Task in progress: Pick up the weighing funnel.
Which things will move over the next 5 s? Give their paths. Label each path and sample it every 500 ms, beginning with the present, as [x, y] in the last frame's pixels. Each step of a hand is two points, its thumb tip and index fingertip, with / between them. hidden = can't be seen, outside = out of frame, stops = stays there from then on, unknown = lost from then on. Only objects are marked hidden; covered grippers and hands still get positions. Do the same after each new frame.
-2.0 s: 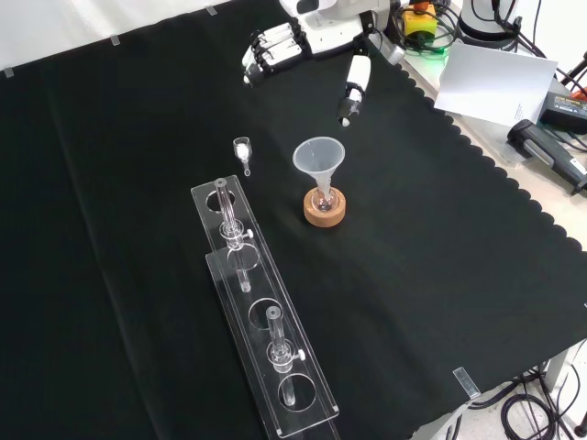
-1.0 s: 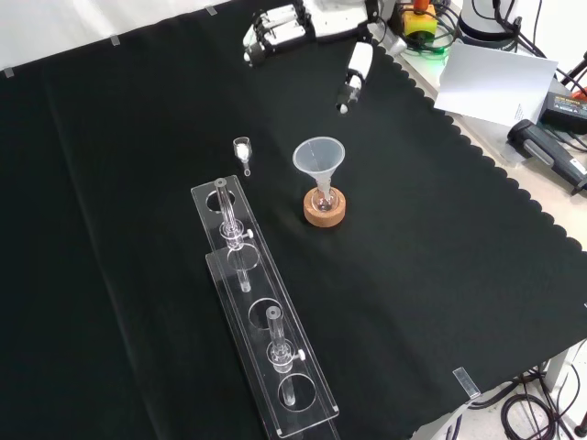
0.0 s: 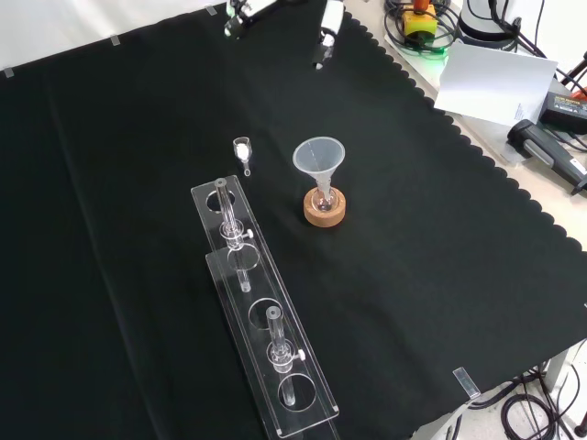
white five-fingered robot hand: [317, 67]/[233, 37] [301, 86]/[217, 67] [287, 101]/[205, 89] [277, 116]/[197, 109] [274, 126]/[195, 114] [275, 135]/[197, 120] [279, 141]/[202, 130] [282, 146]/[205, 135] [279, 150]/[208, 140] [277, 155]/[211, 145] [274, 158]/[214, 149]

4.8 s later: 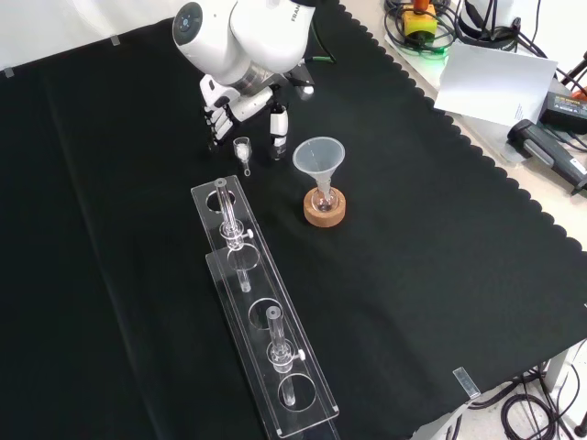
glass weighing funnel with white powder: [243, 153] [243, 153] [243, 153] [243, 153] [243, 153] [242, 153] [241, 153] [239, 152] [237, 150] [237, 145] [236, 139]
white five-fingered robot hand: [276, 158]/[213, 148] [271, 158]/[217, 150] [267, 158]/[221, 152] [261, 159]/[223, 154] [257, 159]/[223, 154] [255, 159]/[224, 154] [253, 158]/[225, 154] [252, 156]/[227, 152] [250, 152]/[227, 149] [250, 146]/[227, 143] [250, 140]/[226, 136]

